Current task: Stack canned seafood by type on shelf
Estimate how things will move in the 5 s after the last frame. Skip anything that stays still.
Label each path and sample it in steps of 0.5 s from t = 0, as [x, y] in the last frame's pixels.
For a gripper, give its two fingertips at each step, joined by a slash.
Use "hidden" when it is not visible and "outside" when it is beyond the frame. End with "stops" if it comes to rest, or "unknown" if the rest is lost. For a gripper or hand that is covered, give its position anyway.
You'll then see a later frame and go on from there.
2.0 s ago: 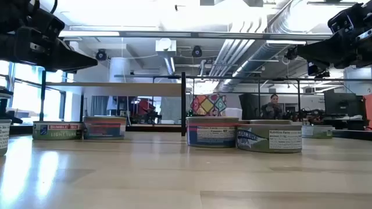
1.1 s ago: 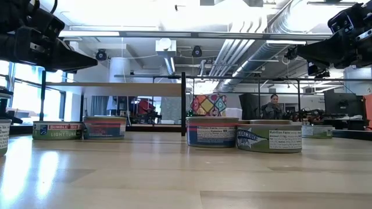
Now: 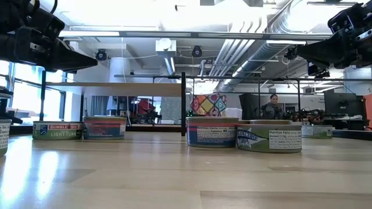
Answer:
pink and blue salmon can: [105, 128] [105, 128] [105, 128] [105, 128] [105, 128] [105, 128] [111, 128] [116, 128] [118, 127] [120, 125] [120, 123]
robot's left gripper: [97, 65]/[97, 65] [94, 22]/[94, 22] [119, 45]/[119, 45] [98, 88]/[98, 88] [110, 108]/[104, 113] [106, 115]/[99, 123] [105, 126]/[105, 126] [113, 121]/[113, 121] [114, 117]/[114, 117] [118, 114]/[117, 114] [117, 105]/[117, 105]

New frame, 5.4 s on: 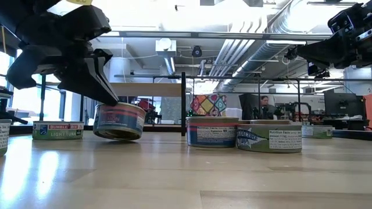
pink and blue salmon can: [119, 121] [130, 125] [140, 128] [142, 125] [142, 123] [142, 122] [145, 120] [144, 120] [144, 117] [142, 110] [136, 98]
robot's left gripper: [117, 103]/[117, 103] [124, 98]/[124, 98] [140, 116]/[140, 116] [142, 103]/[142, 103] [141, 104]/[141, 104] [142, 104]/[142, 104] [147, 97]/[147, 97] [149, 93]/[149, 93] [150, 92]/[150, 92] [128, 71]/[121, 75] [132, 60]/[121, 81]
robot's right gripper: [297, 53]/[296, 53] [297, 53]/[296, 53] [290, 52]/[290, 52] [257, 47]/[257, 47] [188, 75]/[183, 72] [165, 122]/[155, 99] [160, 124]/[150, 100] [156, 133]/[147, 108] [148, 129]/[145, 109] [147, 118]/[148, 104] [136, 104]/[139, 92]

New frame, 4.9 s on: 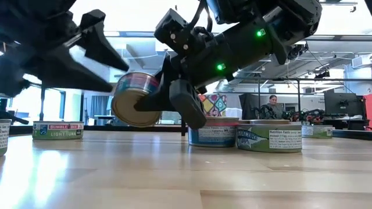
pink and blue salmon can: [137, 99] [134, 94] [133, 88] [127, 77] [116, 59] [105, 53] [95, 66] [89, 74] [89, 78] stops
robot's left gripper: [129, 69]/[115, 89] [131, 72]/[122, 92] [130, 80]/[124, 93] [129, 46]/[124, 57] [118, 27]/[115, 38] [102, 46]/[99, 55] [87, 64]/[85, 72] [91, 71]/[87, 80] [88, 75]/[83, 83] [93, 64]/[94, 68] [92, 77]/[92, 79]
robot's right gripper: [136, 104]/[139, 92] [131, 96]/[136, 85] [129, 95]/[134, 84] [144, 50]/[158, 36] [164, 49]/[176, 39] [163, 48]/[176, 39] [164, 46]/[176, 37] [163, 46]/[176, 37] [163, 46]/[176, 38] [160, 44]/[173, 37] [159, 44]/[173, 37]

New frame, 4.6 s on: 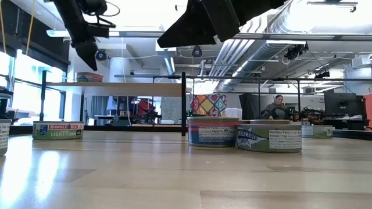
green Bumble Bee light tuna can: [58, 131] [58, 131] [58, 131] [58, 131] [58, 131] [58, 131] [67, 131] [80, 132] [100, 133] [115, 134] [120, 135]
robot's left gripper: [93, 68]/[94, 71] [91, 77]/[92, 79] [91, 74]/[91, 75] [96, 55]/[97, 56] [103, 44]/[103, 44] [68, 77]/[68, 77] [65, 106]/[64, 106] [76, 124]/[72, 125] [118, 124]/[112, 124] [104, 89]/[94, 89] [97, 87]/[90, 89]
robot's right gripper: [159, 44]/[173, 37] [159, 44]/[173, 37] [159, 43]/[173, 37] [151, 50]/[164, 50] [149, 44]/[163, 54] [148, 43]/[162, 53] [148, 42]/[160, 52] [147, 42]/[160, 53] [151, 74]/[158, 78] [142, 94]/[145, 91] [128, 130]/[127, 119]

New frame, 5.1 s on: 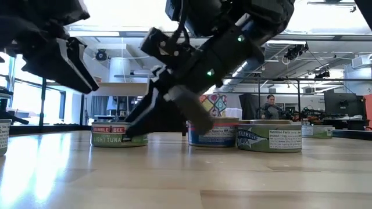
green Bumble Bee light tuna can: [120, 135] [126, 134] [132, 125] [131, 124] [130, 123] [129, 124] [131, 133] stops
green and white tuna can: [2, 138] [2, 138] [2, 138] [5, 138] [7, 138] [7, 133] [3, 112] [5, 115] [7, 115] [15, 116] [19, 116]
robot's left gripper: [98, 90]/[91, 93] [102, 82]/[90, 88] [111, 99]/[95, 117] [122, 100]/[107, 125] [107, 91]/[88, 111] [125, 104]/[108, 127] [122, 113]/[104, 137] [123, 120]/[105, 144] [123, 114]/[105, 137] [126, 85]/[110, 104] [57, 55]/[19, 53]
robot's right gripper: [127, 134]/[127, 124] [127, 126]/[127, 126] [126, 107]/[126, 107] [125, 106]/[125, 106] [124, 104]/[124, 104] [123, 102]/[123, 102] [121, 100]/[121, 100] [127, 99]/[127, 99] [132, 121]/[131, 114] [134, 124]/[134, 122] [131, 124]/[133, 119]

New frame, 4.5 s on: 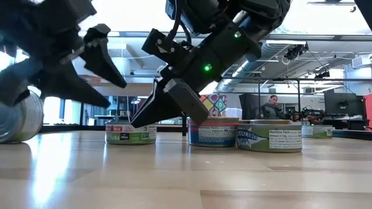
green and white tuna can: [15, 116] [19, 116] [24, 115] [27, 115] hidden hidden hidden hidden [130, 63] [131, 62] hidden
robot's left gripper: [126, 85]/[110, 104] [57, 55]/[19, 53] [46, 96]/[14, 103] [36, 108]/[12, 112] [104, 54]/[102, 59] [133, 63]/[132, 68] [131, 78]/[130, 82] [128, 78]/[125, 83] [128, 80]/[122, 87] [128, 72]/[125, 76] [123, 81]/[122, 83]
robot's right gripper: [134, 124]/[134, 122] [131, 124]/[133, 119] [127, 124]/[131, 117] [125, 121]/[131, 117] [110, 89]/[126, 89] stops

